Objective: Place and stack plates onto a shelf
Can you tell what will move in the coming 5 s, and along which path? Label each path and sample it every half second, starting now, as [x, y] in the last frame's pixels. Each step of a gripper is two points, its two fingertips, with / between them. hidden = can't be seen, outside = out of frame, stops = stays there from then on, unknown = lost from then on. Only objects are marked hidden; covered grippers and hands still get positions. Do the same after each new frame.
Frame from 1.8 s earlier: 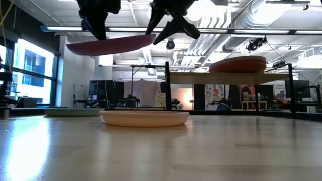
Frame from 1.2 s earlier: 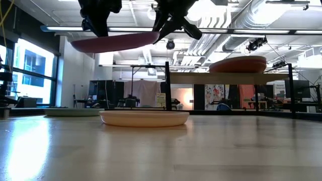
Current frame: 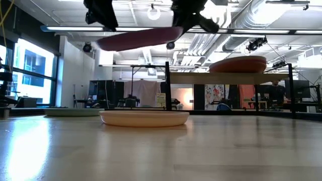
dark red plate: [139, 39] [184, 29] [212, 25] [218, 33] [225, 41] [232, 42] [240, 43] [233, 52] [237, 57] stops
robot's left gripper: [115, 31]/[117, 28] [117, 29]/[118, 26] [116, 33]/[118, 31] [115, 36]/[117, 33] [113, 37]/[116, 35] [115, 37]/[117, 36] [111, 39]/[112, 40] [108, 41]/[109, 42] stops
robot's right gripper: [172, 41]/[172, 41] [206, 30]/[206, 30] [229, 28]/[229, 28] [241, 47]/[241, 47] [243, 46]/[243, 46] [243, 46]/[243, 46] [264, 41]/[264, 41] [255, 54]/[255, 54] [260, 59]/[260, 59] [258, 61]/[258, 61] [259, 60]/[264, 62]

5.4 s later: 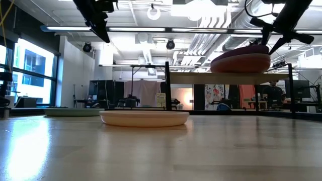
robot's right gripper: [260, 55]/[265, 57] [263, 57]/[269, 59] [263, 57]/[269, 59] [267, 50]/[272, 52] [265, 52]/[271, 54] [265, 50]/[271, 52] [231, 34]/[235, 38] [202, 25]/[206, 30] [192, 8]/[193, 11] outside [211, 21]/[212, 22]

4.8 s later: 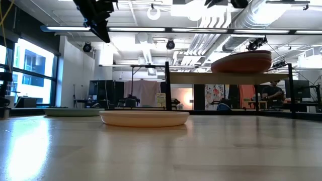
robot's left gripper: [108, 42]/[109, 42] [107, 43]/[109, 42] [107, 43]/[110, 42] [107, 43]/[110, 42] [107, 43]/[110, 42] [101, 46]/[104, 45] [82, 64]/[84, 63] [72, 85]/[73, 84] [73, 99]/[74, 99] [77, 100]/[79, 101] [72, 111]/[73, 112]
robot's right gripper: [205, 8]/[206, 9] [216, 35]/[217, 36] [218, 48]/[219, 49] [229, 62]/[230, 62] [233, 64]/[234, 64] [226, 59]/[227, 59] [219, 51]/[220, 52] [220, 44]/[221, 44] [225, 38]/[226, 39] [220, 37]/[221, 38] [220, 37]/[221, 38]

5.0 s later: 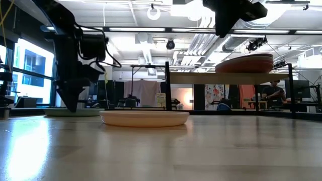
green plate: [74, 112] [74, 112] [72, 110] [77, 97] [95, 70] [114, 45] [124, 30] [126, 26] [130, 36] stops
robot's left gripper: [72, 111]/[73, 112] [71, 116]/[73, 118] [69, 116]/[69, 116] [78, 95]/[78, 95] [89, 64]/[89, 64] [98, 40]/[98, 40] [94, 33]/[93, 33] [88, 30]/[88, 30] [94, 41]/[94, 41] stops
robot's right gripper: [220, 37]/[221, 38] [220, 37]/[221, 38] [219, 37]/[220, 38] [219, 37]/[220, 38] [216, 38]/[217, 38] [207, 34]/[209, 35] [181, 28]/[188, 33] [168, 26]/[174, 32] [164, 35]/[171, 41] [163, 41]/[168, 45] [166, 44]/[166, 44]

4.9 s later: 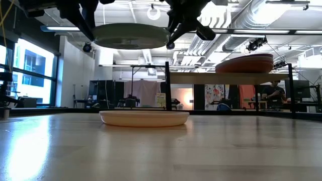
green plate: [131, 36] [131, 36] [134, 38] [143, 38] [162, 32] [179, 42] [184, 49] [188, 55] [192, 61] [193, 64] [193, 66]
robot's left gripper: [95, 41]/[95, 41] [98, 40]/[94, 41] [102, 38]/[95, 39] [100, 30]/[93, 31] [102, 25]/[99, 27] [104, 32]/[103, 34] [107, 36]/[108, 37] [108, 38]/[110, 39] stops
robot's right gripper: [166, 44]/[166, 44] [166, 44]/[166, 44] [168, 46]/[168, 46] [171, 46]/[171, 46] [188, 37]/[188, 37] [202, 46]/[202, 46] [210, 50]/[210, 50] [209, 57]/[209, 57] [209, 61]/[209, 61] [211, 63]/[211, 63] [209, 65]/[209, 65]

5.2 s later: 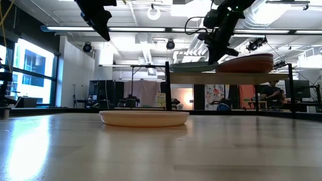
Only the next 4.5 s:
robot's left gripper: [108, 39]/[109, 40] [107, 39]/[109, 40] [107, 39]/[109, 40] [107, 39]/[109, 40] [107, 39]/[109, 40] [108, 40]/[110, 41] [104, 44]/[106, 44] [93, 46]/[93, 45] [79, 50]/[78, 48] [66, 44]/[64, 41]
robot's right gripper: [210, 66]/[210, 66] [209, 70]/[209, 70] [208, 69]/[208, 69] [208, 68]/[209, 69] [206, 67]/[209, 68] [202, 47]/[204, 50] [214, 27]/[216, 32] [236, 12]/[238, 19] [297, 1]/[295, 11] outside

